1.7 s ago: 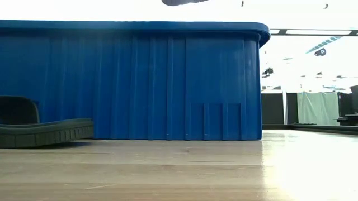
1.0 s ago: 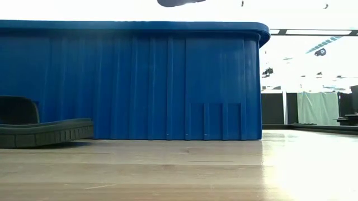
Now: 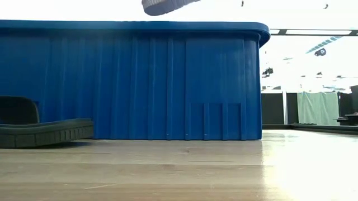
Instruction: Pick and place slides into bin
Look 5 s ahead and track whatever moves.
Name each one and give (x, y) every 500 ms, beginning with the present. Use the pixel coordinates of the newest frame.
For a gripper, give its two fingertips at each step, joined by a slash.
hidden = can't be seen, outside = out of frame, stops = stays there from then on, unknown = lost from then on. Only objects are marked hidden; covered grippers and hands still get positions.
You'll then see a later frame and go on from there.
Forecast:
light-soled slide sandal: (172, 2) (174, 2) (174, 3) (169, 2) (157, 1) (136, 3) (116, 12) hidden hidden hidden hidden
left gripper: outside outside outside outside outside outside (121, 25)/(115, 22) (107, 67)/(101, 66) (99, 84)/(93, 82) (92, 100)/(85, 98) (88, 110)/(81, 108)

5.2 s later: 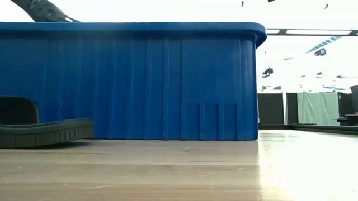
left gripper: (87, 113)/(80, 111) (90, 110)/(79, 107) (93, 105)/(76, 102) (94, 99)/(74, 97) (88, 92)/(69, 90) (81, 81)/(63, 79) (78, 67)/(60, 66) (87, 61)/(67, 60) (89, 38)/(78, 37) (91, 25)/(85, 23) outside

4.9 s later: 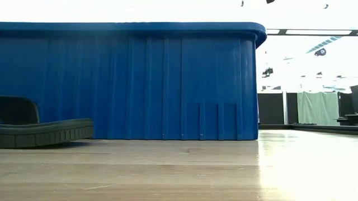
black slide sandal: (32, 126) (32, 126) (32, 126) (33, 126) (33, 126) (34, 126) (35, 126) (40, 127) (41, 127) (35, 127) (44, 92)
blue plastic bin: (127, 81) (127, 81) (127, 81) (128, 81) (130, 81) (132, 80) (133, 80) (136, 79) stops
left gripper: outside outside outside outside (56, 16)/(49, 13) outside outside (0, 98)/(0, 95) (0, 109)/(0, 106) (4, 114)/(0, 110) (23, 76)/(17, 72)

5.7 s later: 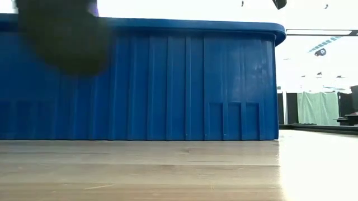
black slide sandal: (64, 31) hidden hidden hidden hidden hidden hidden hidden hidden hidden (151, 0)

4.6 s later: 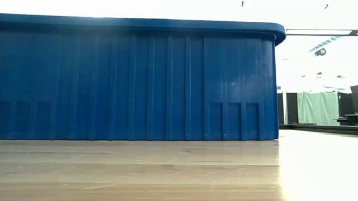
black slide sandal: hidden (151, 0) (154, 1) (159, 2) (164, 1) (169, 1) (175, 0) hidden hidden hidden hidden
left gripper: outside outside outside outside outside outside outside outside outside (160, 59)/(152, 58) (161, 86)/(154, 85)

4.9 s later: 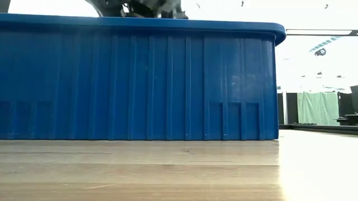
left gripper: (162, 79)/(154, 78) (159, 102)/(151, 100) (158, 111)/(150, 109) (161, 109)/(149, 107) (166, 101)/(146, 99) (160, 112)/(140, 110) (162, 100)/(143, 99) (166, 87)/(146, 86) (168, 78)/(148, 77) outside outside

